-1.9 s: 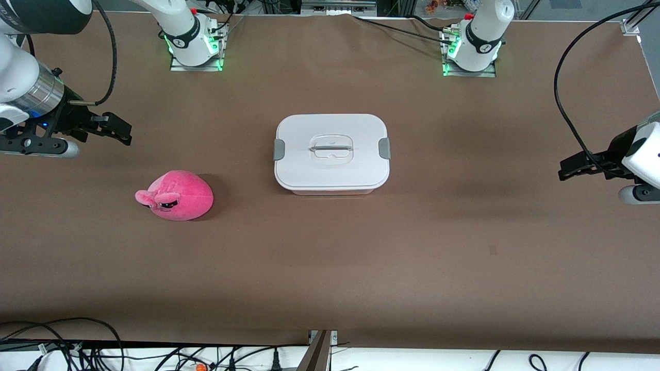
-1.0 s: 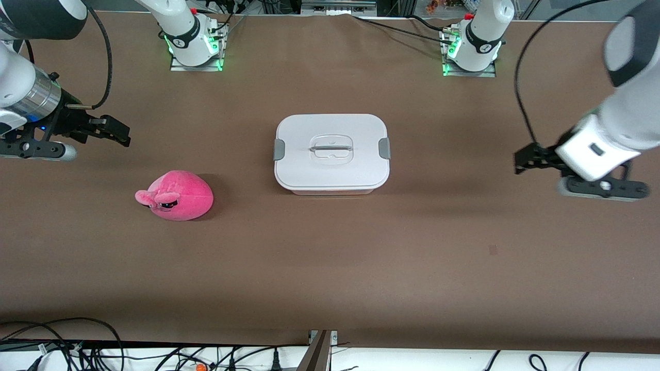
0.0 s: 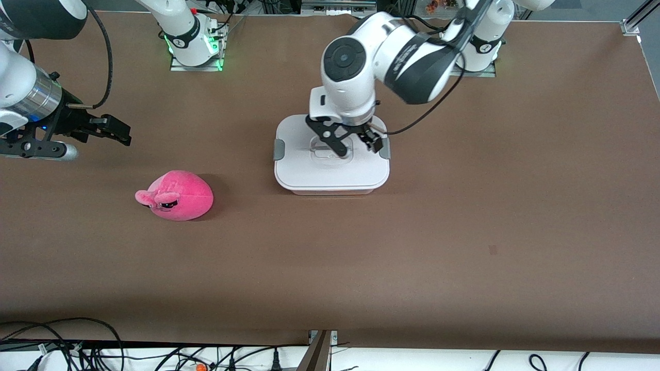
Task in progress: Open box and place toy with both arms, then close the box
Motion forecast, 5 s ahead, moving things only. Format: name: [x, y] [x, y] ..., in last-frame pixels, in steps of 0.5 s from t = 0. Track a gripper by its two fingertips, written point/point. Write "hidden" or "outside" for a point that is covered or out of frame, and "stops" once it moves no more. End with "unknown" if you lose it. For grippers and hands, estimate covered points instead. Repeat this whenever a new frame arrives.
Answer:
white box lid with handle: [332, 151] [332, 151] [332, 151] [332, 151] [332, 151] [332, 151] [379, 165] [429, 179] [534, 194] [551, 195] [552, 195]
robot's left gripper: [348, 124]/[371, 146] [328, 124]/[343, 149] [324, 127]/[333, 152] [331, 130]/[338, 156] [334, 138]/[335, 149] [334, 144]/[334, 146] [342, 141]/[342, 143] [429, 166]/[430, 169] [553, 188]/[554, 191] [565, 189]/[565, 191] [562, 188]/[562, 191]
robot's right gripper: [88, 139]/[127, 142] [89, 139]/[128, 142] [89, 142]/[129, 145] [90, 143]/[129, 147] [90, 144]/[129, 147] [89, 145]/[128, 148] [94, 149]/[133, 152] [101, 158]/[139, 162] [107, 166]/[145, 168] [139, 184]/[171, 186] [151, 182]/[181, 184]

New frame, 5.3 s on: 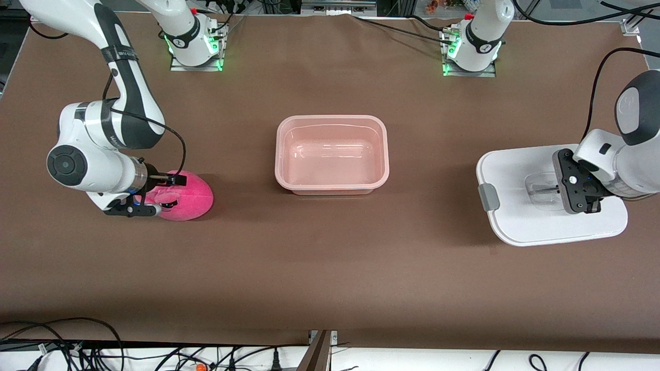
white box lid with handle: [552, 195] [551, 195] [548, 195] [546, 195] [545, 195] [543, 195] [543, 195] [543, 195] [543, 195] [543, 195] [535, 194]
pink plush toy: [177, 195] [177, 195] [179, 195] [212, 183] [244, 170] [275, 159] [299, 151] [310, 149] [320, 158] [340, 161] [342, 162]
robot's right gripper: [152, 181]/[182, 182] [157, 186]/[184, 187] [164, 189]/[172, 190] [162, 190]/[164, 190] [215, 171]/[217, 170] [271, 145]/[273, 143] [301, 136]/[302, 135] [308, 137]/[309, 135] [324, 155]/[327, 148] [355, 156]/[372, 138] [339, 170]/[366, 155]

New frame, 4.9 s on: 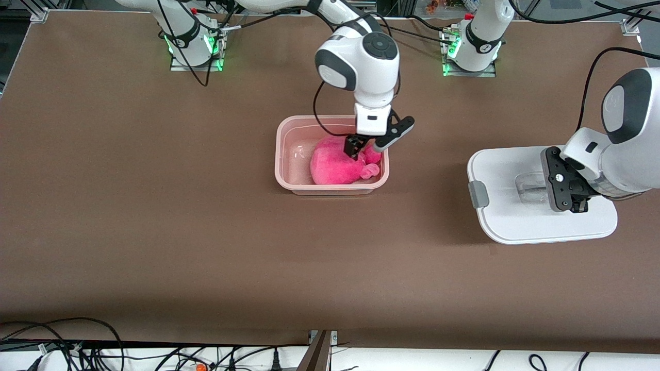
white box lid with handle: [542, 195] [519, 192] [443, 176] [375, 155] [344, 150] [336, 154] [334, 153] stops
robot's left gripper: [552, 188]/[552, 191] [539, 187]/[539, 190] [448, 170]/[448, 173] [375, 147]/[375, 149] [348, 143]/[348, 145] [339, 148]/[339, 150] stops
robot's right gripper: [355, 158]/[377, 142] [271, 187]/[307, 177] [168, 171]/[206, 171] [119, 137]/[155, 139] [112, 134]/[149, 136] [102, 124]/[139, 126] [98, 129]/[136, 130] [87, 128]/[126, 130] stops

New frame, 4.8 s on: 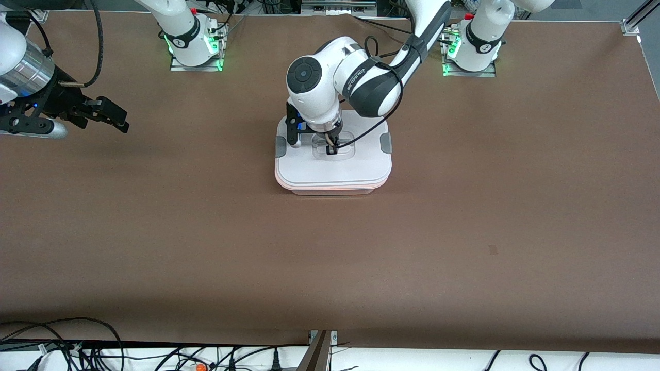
robot's left gripper: [336, 142]/[337, 144] [339, 146]/[340, 148] [335, 145]/[335, 147] [335, 145]/[335, 147] [334, 146]/[335, 148] [335, 148]/[335, 151] [334, 144]/[337, 166] [370, 157]/[384, 189] [453, 194]/[479, 223] [556, 197]/[597, 221] [589, 159]/[634, 168]
robot's right gripper: [87, 125]/[125, 129] [88, 125]/[126, 129] [88, 124]/[126, 128] [88, 124]/[126, 128] [88, 124]/[126, 128] [88, 123]/[126, 128] [88, 123]/[126, 128] [89, 123]/[127, 128] [96, 122]/[134, 125] [109, 115]/[148, 116] [107, 115]/[146, 117]

